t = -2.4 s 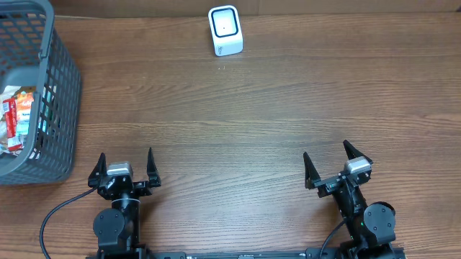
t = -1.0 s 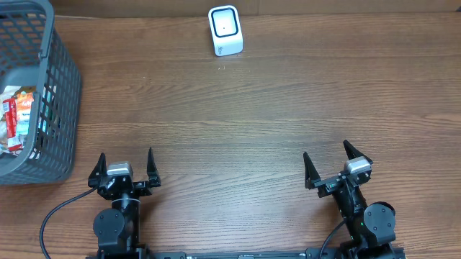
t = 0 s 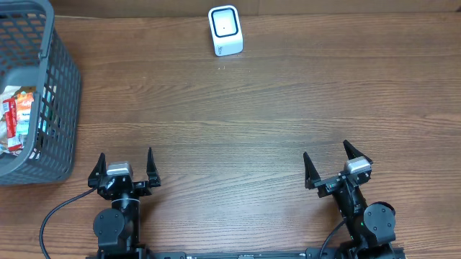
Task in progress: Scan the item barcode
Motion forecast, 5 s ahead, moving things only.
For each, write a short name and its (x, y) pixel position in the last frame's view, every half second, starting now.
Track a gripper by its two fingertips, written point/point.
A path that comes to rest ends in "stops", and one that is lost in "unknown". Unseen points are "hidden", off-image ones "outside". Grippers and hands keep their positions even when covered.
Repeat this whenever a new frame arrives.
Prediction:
robot's left gripper: (105, 155)/(145, 150) (106, 155)/(145, 150) (106, 155)/(145, 150) (107, 160)/(145, 154) (60, 174)/(117, 170) (28, 87)/(93, 80) outside/(27, 57) outside outside/(8, 95) (10, 109)/(43, 99) (25, 118)/(56, 109)

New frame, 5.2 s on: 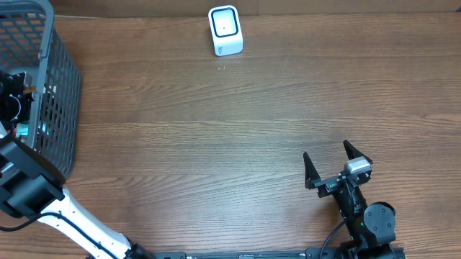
teal packet: (23, 121) (21, 113) (18, 105) (15, 96) (27, 87) (106, 86) (197, 107) (268, 137) (280, 139) (285, 139) (285, 142)
small orange tissue pack: hidden hidden hidden hidden hidden (94, 73) (175, 83) hidden hidden hidden hidden
jar with green lid: hidden hidden hidden hidden hidden (119, 86) (186, 103) hidden hidden hidden hidden
robot's left gripper: (29, 121)/(60, 113) (34, 121)/(53, 115) (27, 117)/(45, 111) outside outside/(20, 58) (92, 84)/(117, 80) (188, 101)/(209, 103) (256, 131)/(274, 137) (261, 141)/(279, 144) (272, 146)/(290, 147) (271, 146)/(289, 145)

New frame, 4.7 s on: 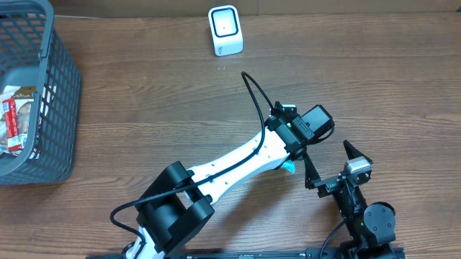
teal packet: (286, 141) (285, 142) (285, 142) (285, 139) (282, 140) (282, 140) (278, 139) (246, 142) (240, 142) stops
small orange tissue pack: hidden hidden hidden hidden hidden hidden hidden (243, 134) (235, 152) (215, 187) (212, 193)
robot's left gripper: (272, 146)/(290, 146) (269, 148)/(287, 147) (262, 152)/(297, 152) (266, 141)/(302, 145) (271, 145)/(291, 147) (272, 143)/(290, 146) (268, 139)/(283, 140) (230, 129)/(247, 129) (222, 135)/(239, 135) (217, 135)/(242, 136) (201, 157)/(225, 162)

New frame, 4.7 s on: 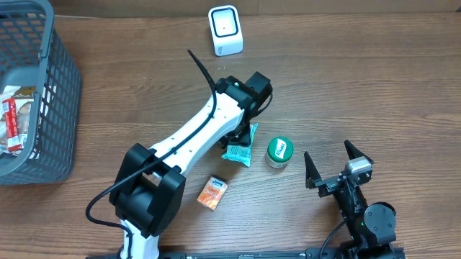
robot's left gripper: (209, 140)/(235, 141) (201, 166)/(226, 174) (205, 192)/(225, 200) (205, 186)/(224, 191) (201, 176)/(218, 179) (191, 157)/(217, 157) (182, 193)/(217, 191) (194, 197)/(217, 195) (198, 193)/(215, 192) (195, 175)/(207, 173) (182, 153)/(204, 149)

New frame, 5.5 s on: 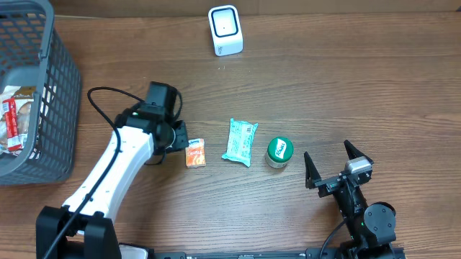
robot's left gripper: (172, 143)/(178, 142) (182, 158)/(188, 157) (187, 157)/(190, 156) (182, 155)/(191, 154) (183, 154)/(192, 153) (188, 156)/(194, 155) (192, 155)/(194, 155) (185, 156)/(185, 156) (174, 153)/(175, 153) (180, 161)/(191, 160) (187, 157)/(187, 157)

